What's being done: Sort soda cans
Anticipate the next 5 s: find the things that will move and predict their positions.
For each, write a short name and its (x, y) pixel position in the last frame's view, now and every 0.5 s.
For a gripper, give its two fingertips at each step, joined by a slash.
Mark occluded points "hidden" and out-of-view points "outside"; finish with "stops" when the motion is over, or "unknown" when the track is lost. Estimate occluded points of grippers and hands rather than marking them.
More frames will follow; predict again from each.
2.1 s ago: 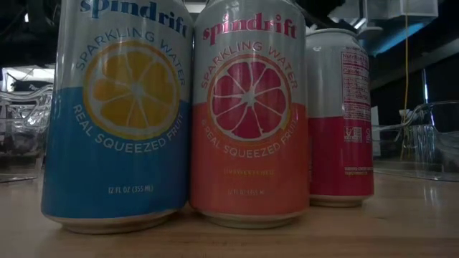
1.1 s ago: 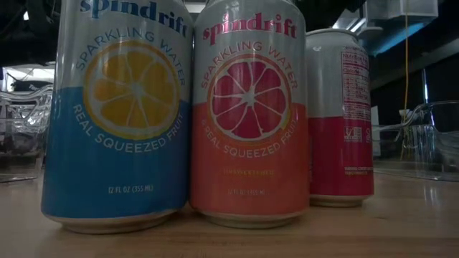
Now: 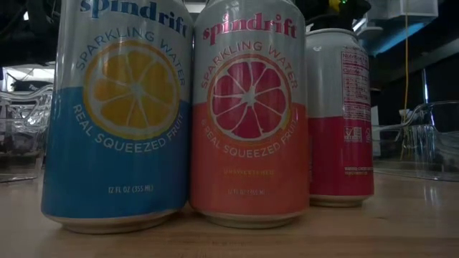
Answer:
clear plastic bin: (429, 142) (429, 142) (429, 142) (425, 142) (419, 142) (415, 141) (413, 141) stops
right gripper: outside outside outside (334, 82)/(369, 82) (339, 85)/(374, 85) (348, 83)/(385, 83) (342, 90)/(380, 90) (334, 97)/(373, 97) outside outside outside

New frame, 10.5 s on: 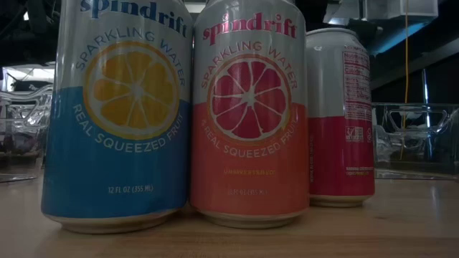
right gripper: outside outside (316, 45)/(356, 44) (331, 71)/(366, 71) (338, 93)/(372, 93) (340, 106)/(374, 106) (334, 96)/(371, 96) (331, 90)/(369, 90) outside outside outside

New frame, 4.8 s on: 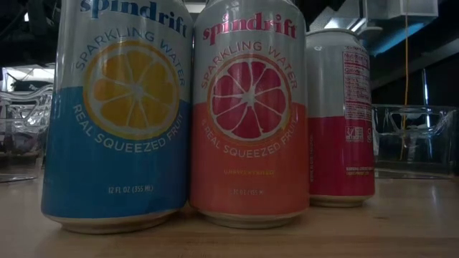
right gripper: outside outside outside outside outside outside outside outside outside (330, 64)/(366, 64) (352, 87)/(388, 87)

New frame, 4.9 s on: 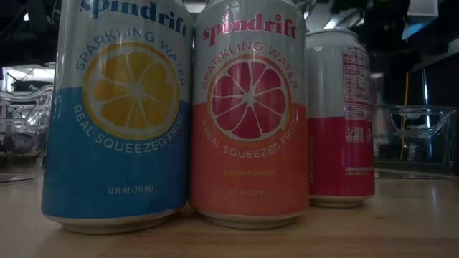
blue and white soda can: (368, 105) (372, 135) stops
right gripper: (351, 82)/(387, 82) (355, 108)/(390, 108) (350, 101)/(390, 101) (345, 94)/(391, 94) outside outside outside outside outside outside outside

